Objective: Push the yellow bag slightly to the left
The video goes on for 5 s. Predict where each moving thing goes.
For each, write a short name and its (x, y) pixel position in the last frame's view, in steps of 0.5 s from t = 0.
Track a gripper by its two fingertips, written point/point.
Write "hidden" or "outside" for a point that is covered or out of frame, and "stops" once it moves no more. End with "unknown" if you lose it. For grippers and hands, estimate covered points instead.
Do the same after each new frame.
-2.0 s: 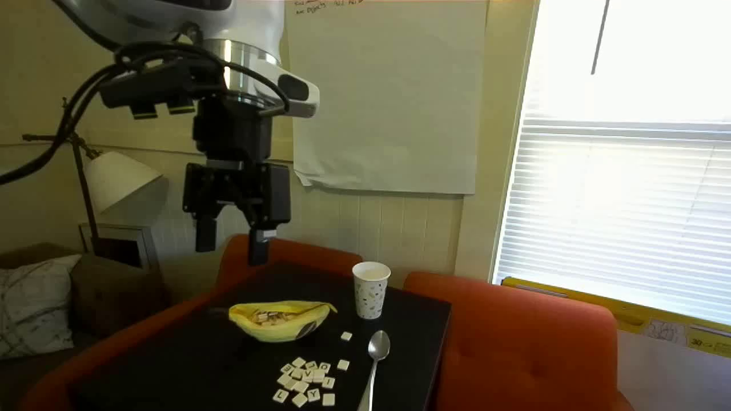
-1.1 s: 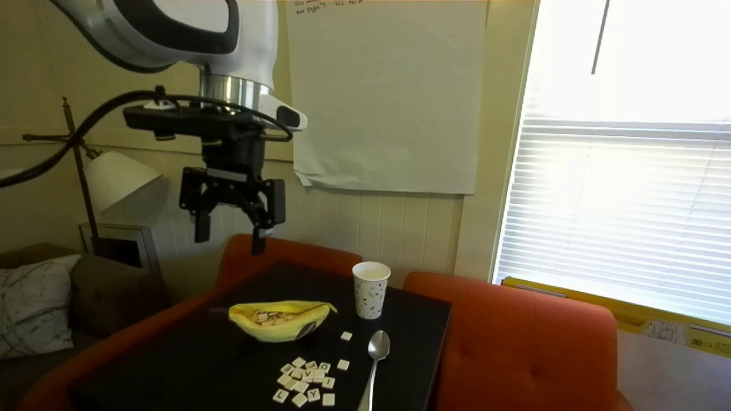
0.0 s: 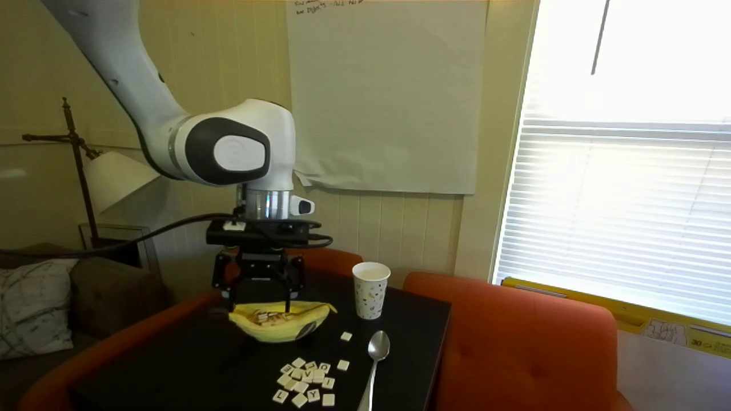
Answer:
yellow banana-shaped bag: (279, 320) (279, 320) (279, 320) (279, 320) (280, 321) (279, 320) (279, 320) (282, 318) (286, 314) (291, 311) (297, 304)
gripper: (287, 310)/(236, 310) (292, 306)/(244, 307) (291, 321)/(262, 323) (278, 333)/(276, 333) (281, 339)/(281, 339) (297, 341)/(296, 341) (295, 352)/(295, 352) (281, 347)/(280, 347) (275, 342)/(275, 342) (275, 325)/(275, 325) (284, 308)/(284, 308)

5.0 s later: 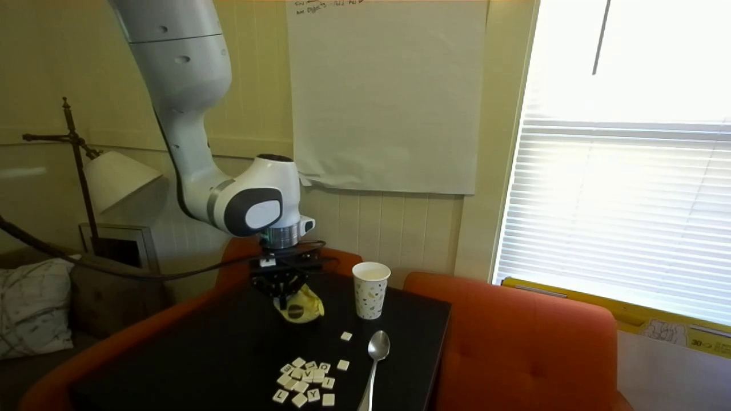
yellow banana-shaped bag: (297, 304) (304, 298) (311, 293) (310, 292) (310, 292) (311, 293) (312, 293) (317, 291) (323, 288) stops
gripper: (284, 308)/(284, 308) (296, 302)/(296, 302) (302, 297)/(302, 297) (289, 307)/(289, 308) (295, 314)/(294, 314) (293, 317)/(293, 318) (302, 307)/(301, 307) (317, 300)/(317, 300) (322, 294)/(322, 294) (312, 292)/(312, 292) (300, 282)/(300, 282)

